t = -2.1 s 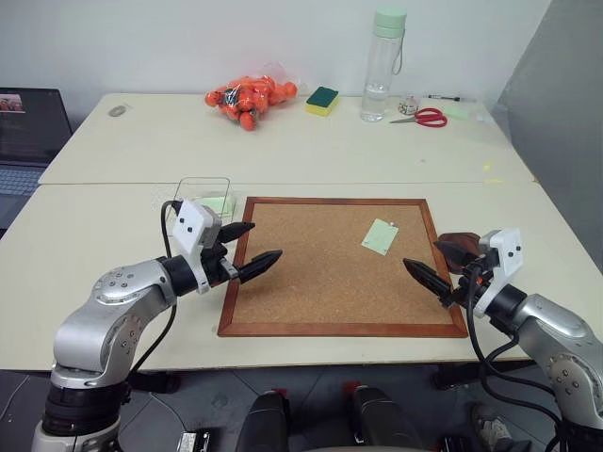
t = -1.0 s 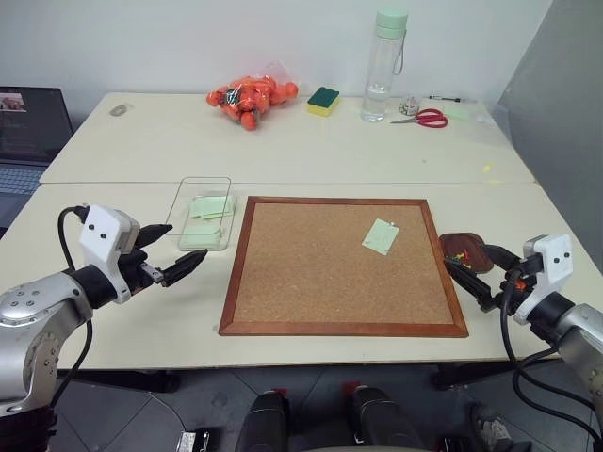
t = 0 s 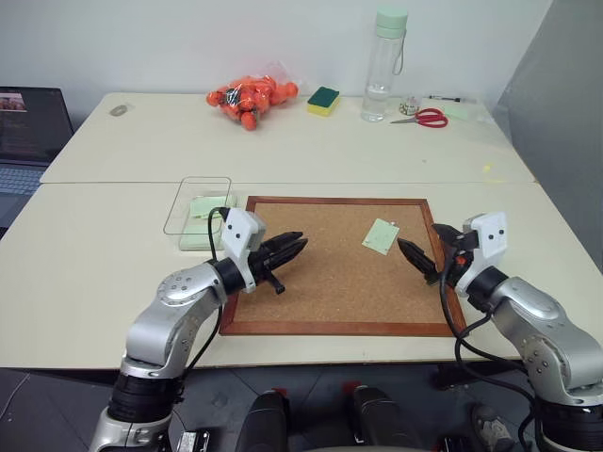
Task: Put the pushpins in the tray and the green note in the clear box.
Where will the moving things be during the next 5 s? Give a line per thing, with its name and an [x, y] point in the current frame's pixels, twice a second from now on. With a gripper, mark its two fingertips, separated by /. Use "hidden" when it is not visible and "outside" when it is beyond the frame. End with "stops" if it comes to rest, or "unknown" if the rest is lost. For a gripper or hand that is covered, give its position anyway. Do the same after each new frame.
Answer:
left gripper: [303, 233]/[308, 239] [322, 246]/[324, 250] [328, 256]/[330, 259] [326, 258]/[328, 261] [327, 259]/[329, 262] [328, 262]/[330, 264] stops
right gripper: [397, 238]/[432, 224] [385, 230]/[417, 221] [378, 223]/[405, 217] [381, 225]/[396, 220] [387, 223]/[391, 220] [389, 216]/[393, 214] [405, 217]/[409, 214] [439, 231]/[443, 228] [465, 243]/[473, 238] [461, 244]/[481, 236] [384, 252]/[414, 235]

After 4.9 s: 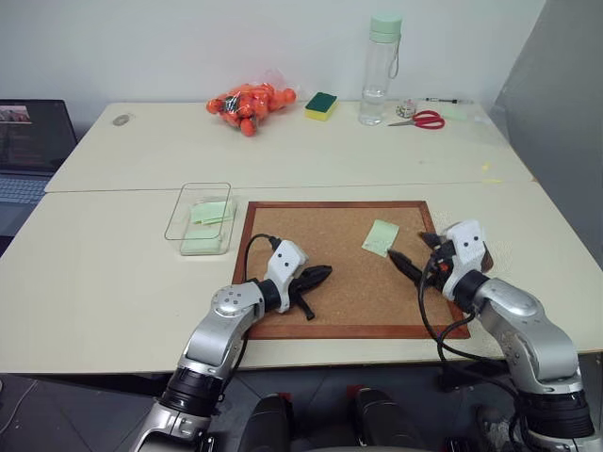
pale pushpin: [384, 252] [385, 252] [385, 252] [384, 251] [383, 246] [392, 237] hidden hidden [453, 247] stops
right gripper: [387, 250]/[418, 233] [369, 263]/[395, 244] [371, 254]/[383, 245] [377, 249]/[381, 246] [380, 244]/[382, 241] [390, 237]/[392, 234] [446, 231]/[449, 228] [460, 234]/[471, 230] [448, 238]/[471, 233] [402, 246]/[426, 234] [356, 254]/[381, 235]

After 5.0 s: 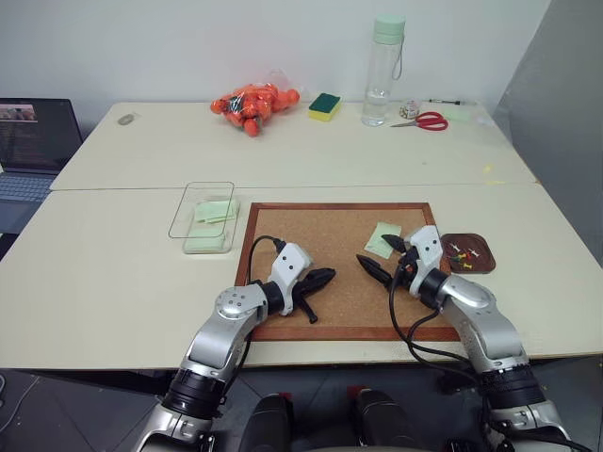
green paper note: [383, 240] [383, 240] [383, 240] [384, 239] [386, 236] [388, 242] [374, 252] [364, 260] [360, 263] [356, 266] [357, 257]
left gripper: [334, 268]/[336, 272] [334, 268]/[335, 271] [334, 268]/[336, 271] [334, 268]/[336, 271] [334, 268]/[336, 271] [320, 242]/[331, 259] [335, 236]/[338, 262] [347, 241]/[345, 271] [352, 244]/[347, 274] [351, 253]/[348, 269] [350, 259]/[349, 263]
right gripper: [356, 254]/[381, 235] [355, 247]/[370, 235] [359, 243]/[367, 237] [364, 241]/[366, 238] [366, 231]/[367, 228] [371, 234]/[373, 231] [358, 244]/[359, 241] [348, 253]/[349, 250] [343, 256]/[344, 253] [337, 260]/[338, 257] [336, 259]/[337, 256]

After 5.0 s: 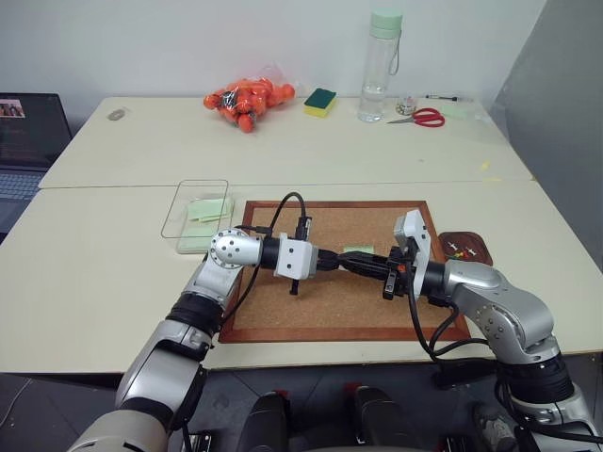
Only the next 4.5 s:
green paper note: [357, 257] [354, 263] [357, 252] [373, 248] [368, 252] [337, 221] [306, 190] [249, 176] [229, 194] [214, 206]
left gripper: [350, 259]/[349, 263] [347, 258]/[346, 261] [352, 252]/[351, 254] [369, 254]/[370, 257] [364, 259]/[365, 261] [334, 229]/[336, 231] [303, 198]/[307, 201] [244, 181]/[257, 182] [219, 190]/[252, 190] [229, 202]/[273, 206]
right gripper: [336, 259]/[337, 256] [338, 250]/[339, 247] [364, 237]/[366, 230] [442, 237]/[448, 215] [447, 245]/[461, 225] [416, 243]/[432, 221] [385, 240]/[402, 217] [366, 235]/[385, 212] [364, 235]/[383, 214] [368, 234]/[391, 217]

